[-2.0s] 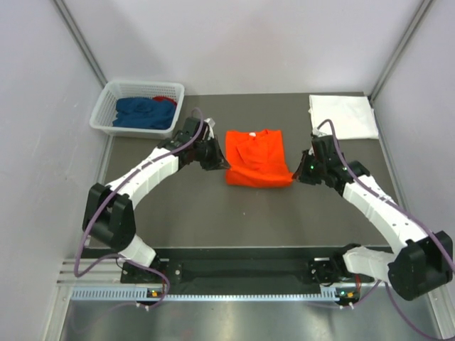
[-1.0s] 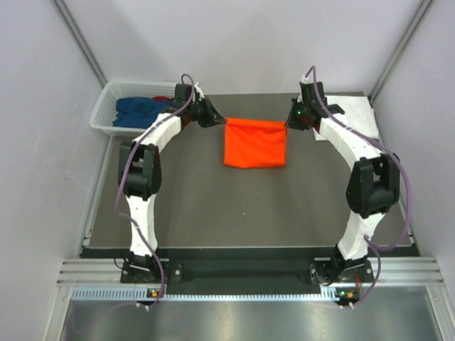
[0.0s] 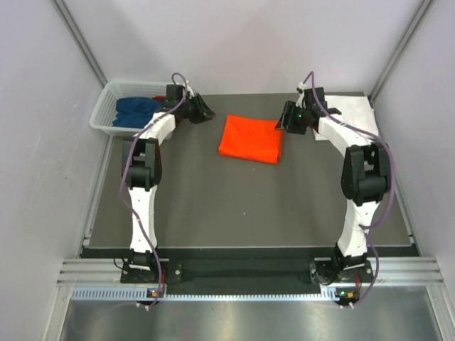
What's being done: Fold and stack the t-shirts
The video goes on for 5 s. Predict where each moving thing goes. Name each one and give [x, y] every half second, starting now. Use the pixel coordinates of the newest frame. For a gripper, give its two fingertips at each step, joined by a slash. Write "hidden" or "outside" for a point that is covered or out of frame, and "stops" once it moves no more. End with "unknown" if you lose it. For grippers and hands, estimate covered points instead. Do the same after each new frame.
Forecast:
orange t-shirt: [251, 139] [251, 139] [251, 139] [252, 138] [252, 140] [250, 147] stops
robot's left gripper: [213, 118]/[216, 115] [216, 146]/[221, 144] [213, 149]/[219, 146] [220, 149]/[221, 149] [222, 147]/[222, 147] [222, 171]/[225, 170] [212, 136]/[218, 132] [223, 138]/[224, 137] [222, 136]/[226, 133] [225, 127]/[230, 125] [226, 161]/[231, 158]
robot's right gripper: [277, 129]/[286, 131] [278, 155]/[281, 156] [279, 161]/[280, 162] [275, 144]/[281, 146] [278, 154]/[278, 154] [279, 163]/[280, 164] [278, 161]/[285, 163] [273, 153]/[280, 154] [276, 160]/[279, 161] [263, 142]/[263, 142] [244, 163]/[244, 163]

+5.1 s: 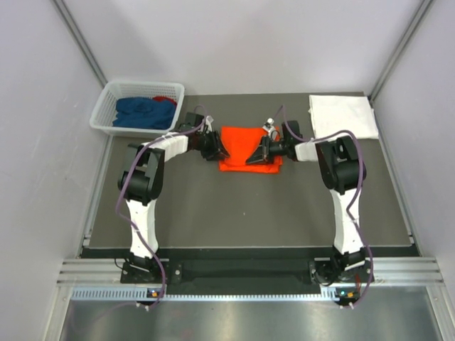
robot's left gripper: [224, 158]/[229, 156] [227, 165]/[232, 163] [226, 149]/[231, 146] [230, 133]/[234, 130] [223, 132]/[228, 129] [219, 169]/[224, 166] [211, 168]/[216, 165] [209, 164]/[215, 161] [207, 168]/[213, 165] [206, 160]/[212, 158] [204, 160]/[210, 157]
robot's right gripper: [246, 162]/[246, 162] [256, 139]/[256, 139] [260, 139]/[260, 139] [263, 136]/[263, 136] [268, 136]/[268, 136] [272, 164]/[272, 164] [276, 142]/[285, 146] [273, 133]/[285, 135] [268, 135]/[279, 136] [268, 137]/[276, 137] [271, 139]/[280, 140]

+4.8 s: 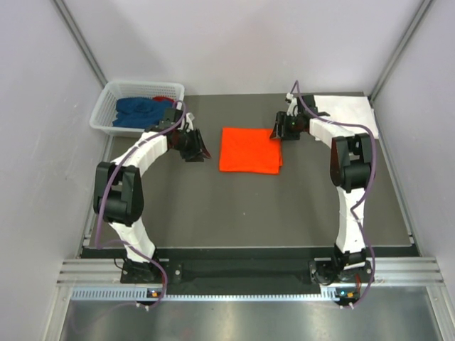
orange t-shirt: [250, 151] [250, 151] [252, 150] [273, 141] [299, 129] [317, 121] [337, 107] [346, 109] stops
robot's left gripper: [204, 160]/[210, 157] [201, 161]/[208, 158] [199, 158]/[205, 156] [196, 156]/[203, 154] [197, 159]/[203, 157] [197, 159]/[204, 157] [198, 160]/[205, 158] [199, 161]/[205, 159] [199, 161]/[205, 159] [199, 157]/[205, 154] [185, 136]/[203, 136]
robot's right gripper: [270, 139]/[280, 140] [271, 140]/[279, 141] [275, 143]/[275, 143] [291, 124]/[291, 124] [316, 110]/[316, 110] [331, 101]/[331, 101] [356, 85]/[356, 85] [353, 97]/[357, 97] [348, 93]/[364, 91] [305, 106]/[319, 103] [271, 122]/[292, 118]

